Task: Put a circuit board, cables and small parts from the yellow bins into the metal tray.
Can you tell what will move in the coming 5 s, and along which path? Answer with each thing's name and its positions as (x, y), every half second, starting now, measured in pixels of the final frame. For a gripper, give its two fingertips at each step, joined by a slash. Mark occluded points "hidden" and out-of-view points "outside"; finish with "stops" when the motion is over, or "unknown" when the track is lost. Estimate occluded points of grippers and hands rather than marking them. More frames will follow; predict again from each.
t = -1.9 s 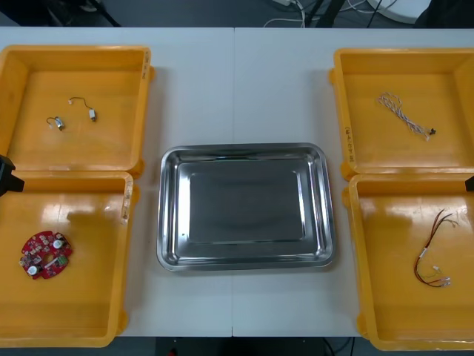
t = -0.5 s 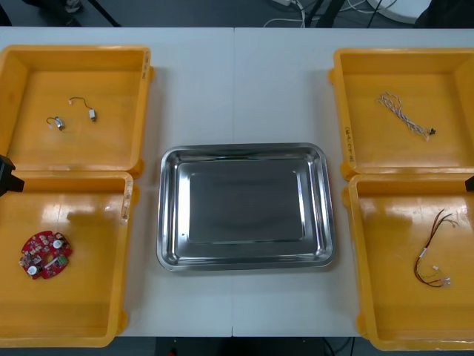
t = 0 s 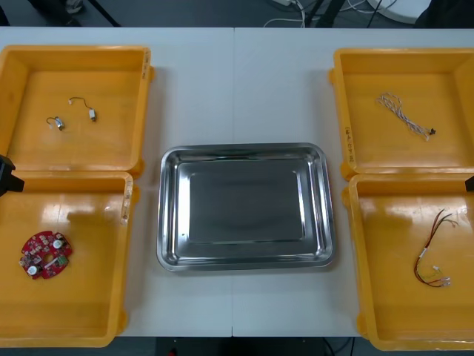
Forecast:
robot's left gripper: (23, 188)/outside (23, 188)/outside (23, 188)/outside (23, 188)/outside (24, 200)/outside (24, 198)/outside (26, 205)/outside (35, 216)/(9, 232) (54, 229)/(30, 243) (63, 241)/(40, 256) (68, 250)/(45, 264)
robot's right gripper: (467, 188)/outside (467, 188)/outside (467, 188)/outside (467, 188)/outside (466, 188)/outside (464, 184)/outside (447, 197)/outside (429, 222)/(455, 232) (419, 235)/(443, 246) (411, 246)/(435, 258) (411, 240)/(433, 254)

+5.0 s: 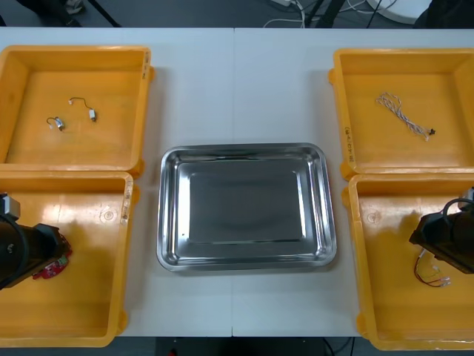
round red circuit board: (46, 254) (46, 254) (46, 254) (46, 254) (45, 253) (36, 251) (31, 229) (50, 194) (93, 181) (130, 191) hidden
red, black and yellow cable: (433, 251) (433, 251) (433, 251) (433, 251) (433, 251) (439, 242) (455, 213) (468, 193) (464, 174) (421, 165) (390, 167)
robot's left gripper: (68, 250)/(45, 264) (71, 249)/(48, 263) (75, 253)/(52, 266) (68, 259)/(62, 263) (67, 259)/(64, 261) (54, 263)/(51, 265) (46, 235)/(43, 236) (64, 203)/(61, 204) (110, 198)/(107, 198) (138, 212)/(135, 212) (166, 213)/(164, 213)
robot's right gripper: (411, 240)/(433, 254) (405, 247)/(427, 261) (407, 250)/(428, 265) (407, 251)/(425, 264) (415, 257)/(416, 258) (424, 246)/(425, 246) (444, 223)/(445, 224) (461, 201)/(461, 201) (464, 186)/(465, 186) (412, 172)/(413, 172) (381, 181)/(382, 181)

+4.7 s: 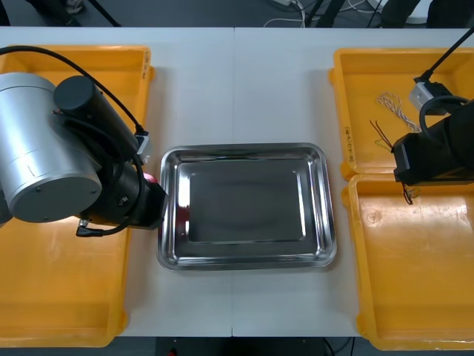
round red circuit board: (142, 197) hidden hidden hidden hidden hidden hidden (204, 231) stops
red, black and yellow cable: (397, 165) (386, 168) (375, 171) (368, 173) (369, 173) (368, 173) (362, 175) (356, 176) (327, 189) (295, 208) (283, 214)
robot's left gripper: (147, 216)/(144, 215) (181, 211)/(178, 211) (201, 225)/(198, 224) (211, 242)/(209, 241) (212, 245)/(210, 245) (218, 246)/(206, 244) (230, 244)/(206, 242) (222, 231)/(197, 229) (193, 194)/(167, 195) (165, 157)/(138, 163) (130, 141)/(104, 145)
robot's right gripper: (397, 177)/(398, 177) (380, 181)/(380, 181) (377, 184)/(378, 184) (375, 187)/(376, 186) (376, 186)/(376, 186) (376, 186)/(376, 186) (376, 186)/(376, 186) (372, 190)/(373, 189) (335, 202)/(336, 202) (303, 222)/(303, 221) (298, 217)/(298, 217)

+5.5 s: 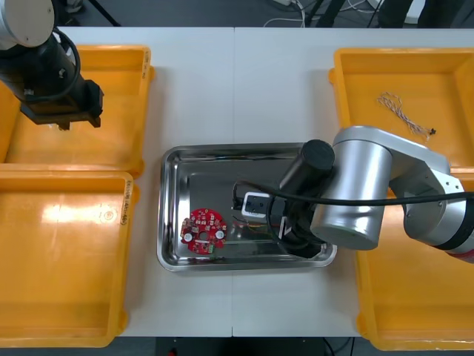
robot's left gripper: (97, 125)/(70, 127) (83, 111)/(57, 116) (70, 106)/(45, 110) (58, 102)/(34, 106) (55, 112)/(32, 117) (58, 115)/(36, 122) (66, 118)/(44, 124) (69, 120)/(47, 125) (69, 122)/(48, 127) (64, 127)/(54, 129) (63, 126)/(58, 127)
robot's right gripper: (289, 229)/(289, 228) (291, 240)/(291, 239) (298, 237)/(299, 232) (294, 244)/(296, 220) (306, 231)/(310, 208) (302, 177)/(313, 154) (341, 127)/(359, 109) (396, 99)/(419, 89) (433, 111)/(458, 106) (433, 108)/(457, 107) (425, 101)/(447, 101)

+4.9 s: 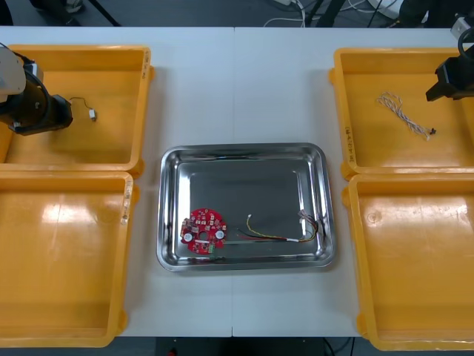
white twisted cable: (404, 116) (404, 116) (404, 116) (404, 116) (404, 116) (404, 116) (404, 116) (404, 116) (405, 113) (406, 108) (414, 102)
robot's left gripper: (62, 126)/(58, 127) (62, 122)/(57, 122) (47, 102)/(41, 102) (59, 87)/(53, 86) (127, 112)/(122, 112) (174, 143)/(169, 144) (191, 168)/(187, 169) (197, 176)/(192, 176) (210, 176)/(188, 177) (207, 179)/(184, 180) (190, 144)/(165, 147)
robot's right gripper: (427, 99)/(450, 99) (420, 99)/(442, 98) (415, 115)/(434, 109) (404, 122)/(419, 110) (405, 128)/(421, 116) (405, 129)/(421, 118) (399, 126)/(415, 116) (394, 128)/(411, 119) (398, 125)/(406, 121) (403, 115)/(404, 115) (414, 102)/(415, 102)

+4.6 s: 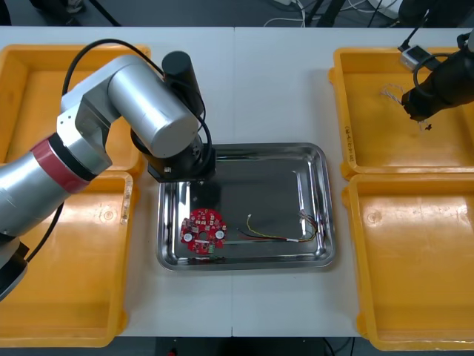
white twisted cable: (406, 107) (417, 101) (425, 101) (429, 100) (429, 81) (415, 60) (367, 57) (336, 104) (307, 151) (301, 169) (295, 175)
robot's left gripper: (203, 175)/(180, 176) (185, 138)/(159, 142) (155, 112)/(129, 113) (124, 99)/(99, 101) (110, 102)/(86, 102) (104, 112)/(82, 113) (101, 113)/(80, 113) (100, 112)/(79, 112) (102, 113)/(81, 113) (103, 117)/(83, 118) (96, 117)/(92, 117)
robot's right gripper: (407, 109)/(408, 109) (417, 101)/(417, 101) (430, 105)/(431, 105) (436, 96)/(436, 96) (443, 73)/(444, 73) (436, 47)/(437, 47) (378, 47)/(378, 47) (343, 97)/(343, 97) (316, 151)/(317, 150) (316, 174)/(316, 173) (314, 184)/(314, 183)

